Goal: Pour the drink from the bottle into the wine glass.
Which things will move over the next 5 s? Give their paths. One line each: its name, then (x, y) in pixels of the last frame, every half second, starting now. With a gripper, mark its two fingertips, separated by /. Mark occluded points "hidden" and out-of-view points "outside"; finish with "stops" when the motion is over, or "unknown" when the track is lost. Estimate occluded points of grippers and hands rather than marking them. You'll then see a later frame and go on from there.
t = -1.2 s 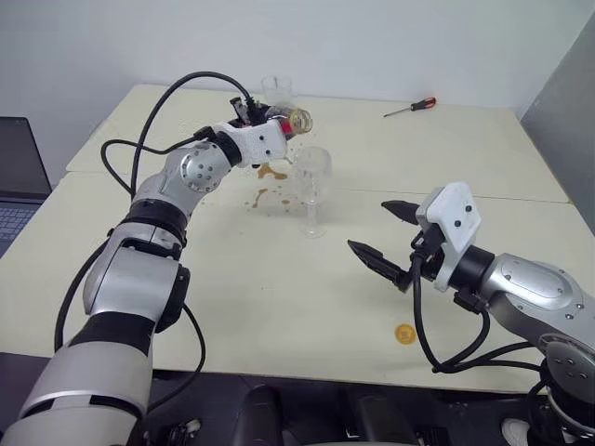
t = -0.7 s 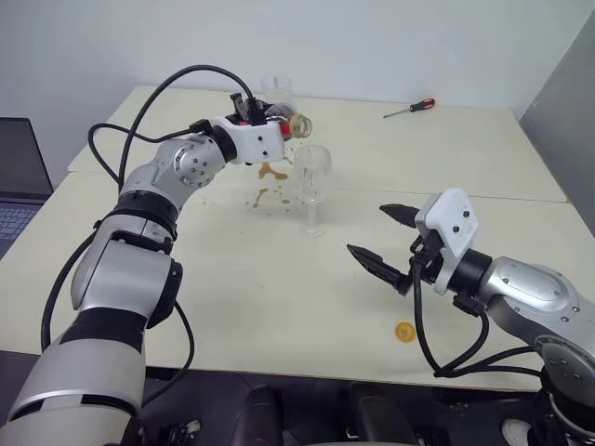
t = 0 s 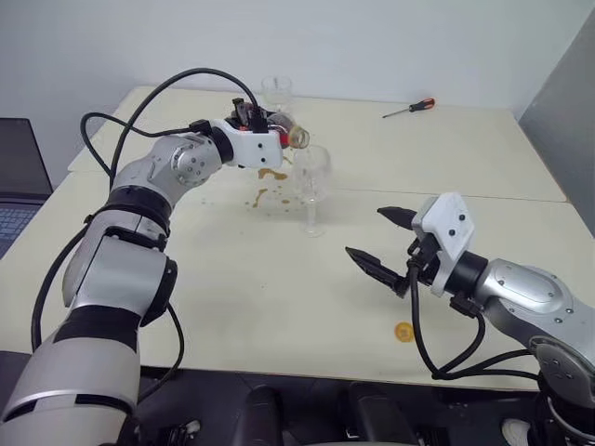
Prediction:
plastic bottle with red label: (267, 124) (271, 123) (271, 121) (272, 121) (272, 122) (273, 120) (272, 119) (268, 112) (251, 120) (216, 151) (208, 165)
left gripper: (273, 111)/(261, 138) (280, 111)/(262, 138) (281, 110)/(262, 137) (281, 110)/(262, 137) (282, 111)/(262, 138) (282, 109)/(262, 136) (281, 108)/(261, 135) (276, 97)/(262, 127) (248, 107)/(255, 131) (196, 151)/(228, 159) (174, 161)/(209, 174)
right gripper: (377, 210)/(345, 247) (377, 211)/(346, 247) (378, 213)/(347, 248) (378, 211)/(346, 247) (377, 209)/(345, 245) (377, 202)/(345, 240) (374, 198)/(342, 237) (372, 200)/(341, 239) (370, 183)/(339, 225) (365, 148)/(334, 196) (361, 156)/(335, 207)

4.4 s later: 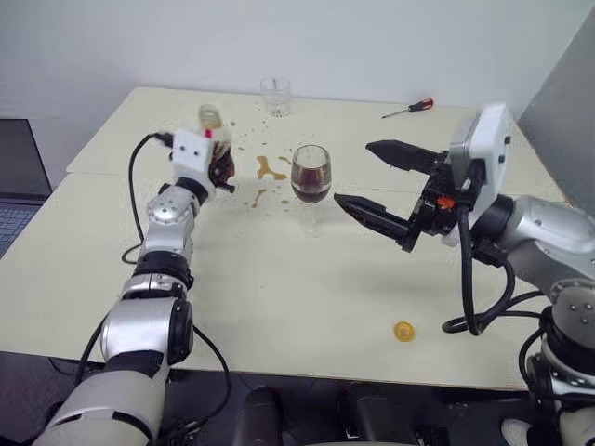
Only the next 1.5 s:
plastic bottle with red label: (218, 149) (210, 162) (202, 175) (198, 185)
left gripper: (201, 149)/(232, 156) (179, 159)/(213, 171) (156, 169)/(193, 185) (152, 167)/(185, 193)
right gripper: (365, 146)/(334, 194) (361, 155)/(335, 205) (357, 163)/(336, 215) (359, 174)/(343, 226)

